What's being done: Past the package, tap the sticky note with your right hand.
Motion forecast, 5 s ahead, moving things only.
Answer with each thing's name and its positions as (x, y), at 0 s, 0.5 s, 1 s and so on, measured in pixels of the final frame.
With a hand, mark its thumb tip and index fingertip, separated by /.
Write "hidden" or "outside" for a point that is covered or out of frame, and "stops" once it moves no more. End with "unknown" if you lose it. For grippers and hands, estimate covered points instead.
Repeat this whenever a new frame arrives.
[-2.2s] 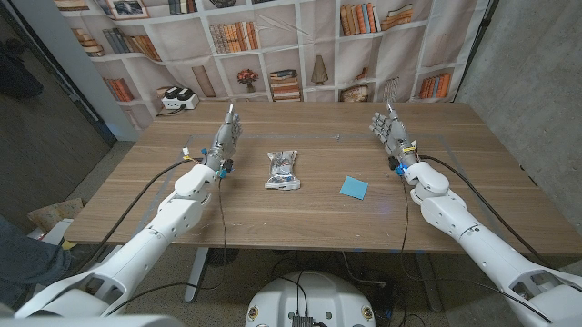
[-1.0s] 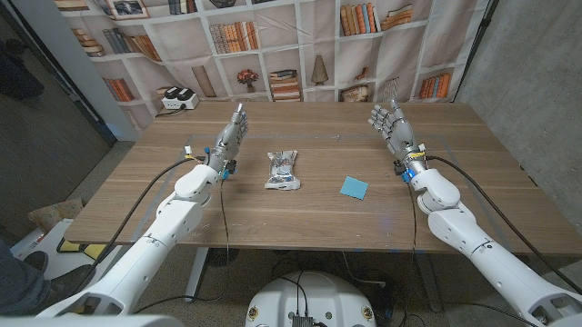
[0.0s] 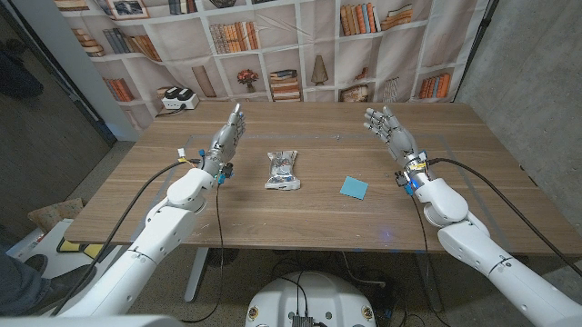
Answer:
left robot hand: (238, 104)/(241, 113) (236, 107)/(238, 114) (232, 111)/(236, 117) (228, 111)/(233, 117) (228, 110)/(233, 117) (229, 109)/(233, 116) (230, 108)/(234, 114) (230, 107)/(234, 114) (229, 109)/(233, 115) (227, 111)/(231, 116) (223, 112)/(228, 117)
right robot hand: (386, 107)/(367, 109) (382, 119)/(373, 117) (374, 124)/(374, 123) (366, 131)/(370, 129) (365, 138)/(367, 133) (363, 144)/(365, 137) (358, 153)/(362, 144) (353, 162)/(360, 152) (351, 169)/(357, 160) (345, 179)/(351, 170) (342, 183)/(349, 175)

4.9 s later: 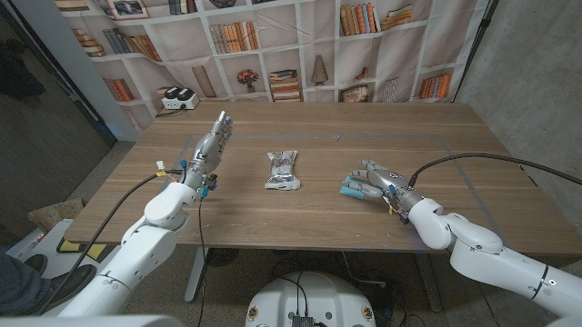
right robot hand: (342, 183)/(349, 174) (340, 183)/(348, 176) (341, 184)/(348, 176) (342, 184)/(349, 176) (344, 185)/(353, 177) (346, 186)/(355, 178) (347, 187)/(357, 179) (350, 188)/(360, 180) (355, 188)/(363, 181) (358, 189)/(366, 183) (363, 182)/(371, 177)

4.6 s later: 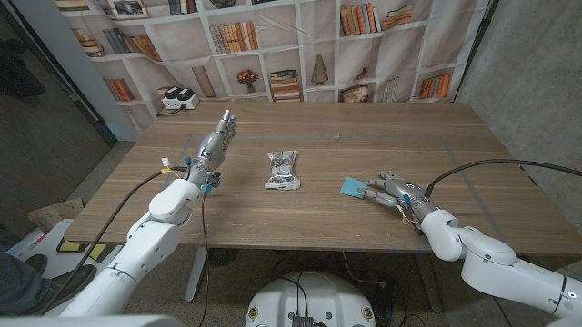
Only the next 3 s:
right robot hand: (358, 189)/(366, 183) (365, 181)/(372, 175) (371, 173)/(378, 166) (376, 155)/(382, 150) (382, 137)/(387, 134) (385, 124)/(386, 122) (387, 114)/(382, 113)

